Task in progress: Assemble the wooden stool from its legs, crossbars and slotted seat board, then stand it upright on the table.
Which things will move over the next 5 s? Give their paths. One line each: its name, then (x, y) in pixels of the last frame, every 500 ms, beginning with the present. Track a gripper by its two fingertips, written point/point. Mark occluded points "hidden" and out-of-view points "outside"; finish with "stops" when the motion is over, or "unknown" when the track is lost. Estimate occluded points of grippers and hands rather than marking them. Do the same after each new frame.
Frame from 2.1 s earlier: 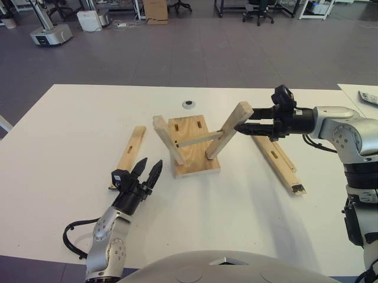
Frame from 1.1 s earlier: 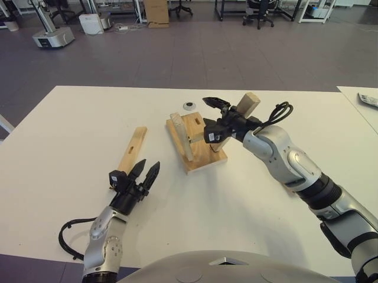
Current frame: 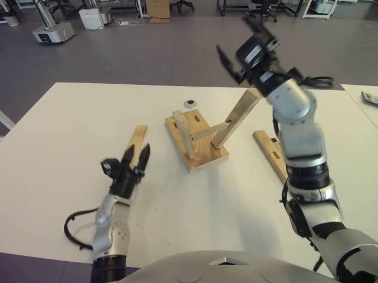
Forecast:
wooden stool seat with attached leg frame: (206, 133) (204, 134) (201, 135) (199, 136) (200, 135) (201, 134) (202, 134) (201, 134) (201, 134) (202, 133) (214, 183)
left gripper: (133, 144)/(148, 144) (141, 130)/(155, 128) (148, 117)/(161, 111) (155, 103)/(168, 95) (156, 101)/(168, 95) (158, 100)/(169, 95) (96, 34)/(88, 16) (107, 76)/(113, 68) (116, 111)/(133, 111) (115, 117)/(131, 115) (110, 123)/(127, 120)
right gripper: (217, 45)/(243, 18) (219, 52)/(242, 33) (221, 60)/(240, 48) (223, 67)/(239, 64) (224, 40)/(239, 39) (225, 14)/(239, 13) (250, 14)/(259, 12) (236, 83)/(247, 79) (225, 132)/(238, 127) (227, 104)/(238, 103) (237, 124)/(236, 118)

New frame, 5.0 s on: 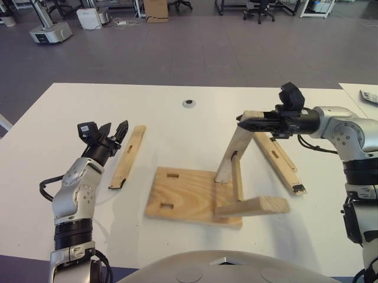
wooden stool seat with attached leg frame: (214, 183) (210, 152) (209, 152) (214, 154) (218, 157) (219, 158) (215, 157) (212, 155) stops
slotted wooden leg: (278, 162) (278, 162) (278, 162) (278, 162) (278, 162) (278, 162) (278, 162) (278, 162) (276, 163) (270, 165) (266, 169)
short wooden crossbar: (283, 155) (283, 155) (283, 155) (283, 155) (283, 155) (283, 155) (283, 155) (283, 155) (281, 156) (275, 157) (270, 160)
left gripper: (110, 123)/(127, 120) (124, 127)/(140, 127) (145, 139)/(156, 153) (140, 141)/(147, 157) (135, 142)/(139, 162) (167, 163)/(167, 184) (179, 182)/(179, 205) (172, 179)/(176, 200) (159, 174)/(168, 193) (159, 172)/(169, 190) (159, 171)/(169, 189)
right gripper: (237, 124)/(236, 118) (250, 58)/(252, 54) (242, 179)/(245, 168) (247, 185)/(249, 174) (253, 192)/(253, 180) (241, 181)/(243, 169) (233, 161)/(237, 151) (252, 150)/(256, 142) (277, 133)/(286, 127) (272, 146)/(279, 139) (264, 156)/(270, 149)

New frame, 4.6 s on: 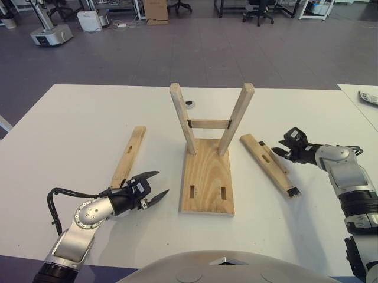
slotted wooden leg: (269, 165) (265, 171) stops
short wooden crossbar: (274, 157) (269, 161) (275, 121) (245, 57) (213, 42) (201, 53) (195, 54) (166, 86) (138, 119) (122, 139) (125, 141)
left gripper: (159, 172)/(169, 190) (159, 171)/(169, 189) (134, 121)/(150, 131) (160, 39)/(175, 39) (188, 7)/(200, 3) (186, 7)/(198, 2) (174, 9)/(184, 8) (149, 50)/(158, 49) (125, 91)/(132, 90) (112, 116)/(118, 115) (116, 119)/(122, 117)
right gripper: (271, 149)/(278, 141) (263, 158)/(268, 151) (269, 120)/(276, 113) (237, 57)/(247, 46) (203, 43)/(214, 28) (191, 55)/(202, 38) (197, 51)/(212, 33) (245, 59)/(260, 50) (293, 67)/(308, 67) (320, 74)/(335, 78) (315, 76)/(330, 80)

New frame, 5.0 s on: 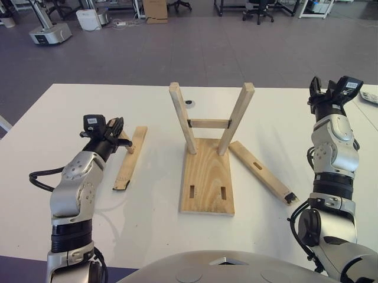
slotted wooden leg: (131, 158) (137, 160) (142, 161) (148, 160) (151, 155) (152, 153) (145, 148) (134, 138) (128, 67) (167, 32) (206, 29)
short wooden crossbar: (125, 141) (131, 143) (136, 145) (143, 143) (149, 137) (149, 134) (141, 127) (130, 117) (113, 40) (149, 2) (190, 0)
left gripper: (116, 119)/(122, 117) (124, 124)/(130, 123) (131, 130)/(137, 129) (140, 129)/(146, 129) (147, 122)/(155, 125) (145, 144)/(153, 144) (135, 155)/(144, 155) (122, 147)/(132, 149) (104, 85)/(118, 91) (130, 59)/(144, 65) (161, 60)/(173, 66)
right gripper: (315, 76)/(330, 80) (313, 79)/(328, 83) (311, 82)/(326, 86) (306, 87)/(320, 91) (299, 90)/(313, 95) (297, 94)/(310, 99) (298, 93)/(312, 98) (301, 90)/(314, 95) (301, 29)/(315, 31) (266, 0)/(289, 0) (232, 0)/(262, 0)

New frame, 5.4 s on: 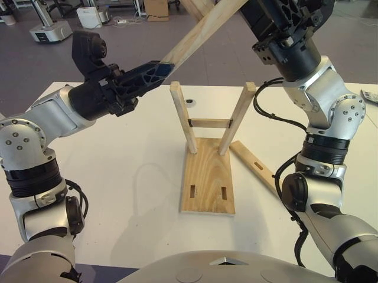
slotted wooden leg: (206, 28) (237, 75) (234, 133) (233, 151) (232, 157) (238, 164) (244, 170) (244, 170) (243, 168) (242, 165) (242, 165)
slotted wooden leg: (263, 173) (263, 173) (263, 173) (263, 173) (263, 173) (263, 173) (263, 173) (263, 169) (263, 163) (263, 157) (244, 120)
short wooden crossbar: (189, 0) (185, 80) (194, 141) (198, 158) (198, 164) (201, 170) (205, 174) (205, 174) (205, 171) (204, 168) (204, 167)
left gripper: (161, 61)/(174, 65) (136, 137)/(141, 138) (131, 151)/(137, 150) (129, 152)/(135, 151) (132, 152)/(138, 150) (134, 152)/(140, 151) (135, 152)/(141, 151) (136, 156)/(142, 154) (136, 162)/(144, 158) (136, 169)/(145, 162) (143, 123)/(152, 120)
right gripper: (236, 0)/(251, 0) (238, 54)/(237, 47) (229, 126)/(232, 113) (228, 145)/(231, 131) (227, 151)/(228, 136) (233, 164)/(232, 147) (241, 175)/(239, 156) (248, 175)/(248, 158) (256, 172)/(260, 159) (264, 169)/(272, 160) (252, 142)/(260, 132)

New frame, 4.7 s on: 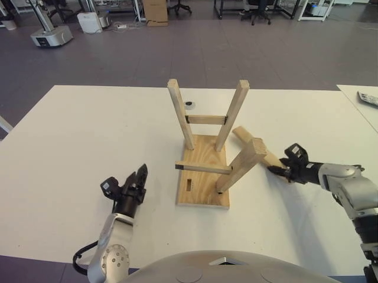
slotted wooden leg: (242, 165) (242, 165) (243, 165) (243, 165) (243, 165) (244, 165) (251, 165) (255, 165) (253, 165) (249, 164) (248, 163)
slotted wooden leg: (263, 154) (231, 96) (199, 55) (176, 71) (140, 85) (111, 111) (143, 147) (165, 168) (173, 166) (174, 170) (172, 172)
short wooden crossbar: (204, 167) (204, 167) (204, 167) (204, 167) (204, 167) (205, 168) (212, 169) (215, 170) (213, 170) (210, 172) (209, 173)
left gripper: (136, 172)/(145, 164) (148, 91)/(156, 90) (156, 24)/(163, 28) (148, 23)/(161, 21) (121, 52)/(130, 55) (100, 84)/(103, 95) (136, 125)/(137, 140) (163, 150)/(163, 168) (178, 149)/(178, 168) (182, 166)/(186, 184) (172, 188)/(179, 211)
right gripper: (267, 167)/(276, 160) (241, 126)/(249, 113) (220, 98)/(224, 80) (216, 117)/(218, 96) (267, 75)/(271, 63) (312, 51)/(317, 47) (283, 125)/(288, 117) (259, 173)/(264, 164) (242, 184)/(248, 175) (233, 187)/(239, 178) (256, 132)/(258, 122)

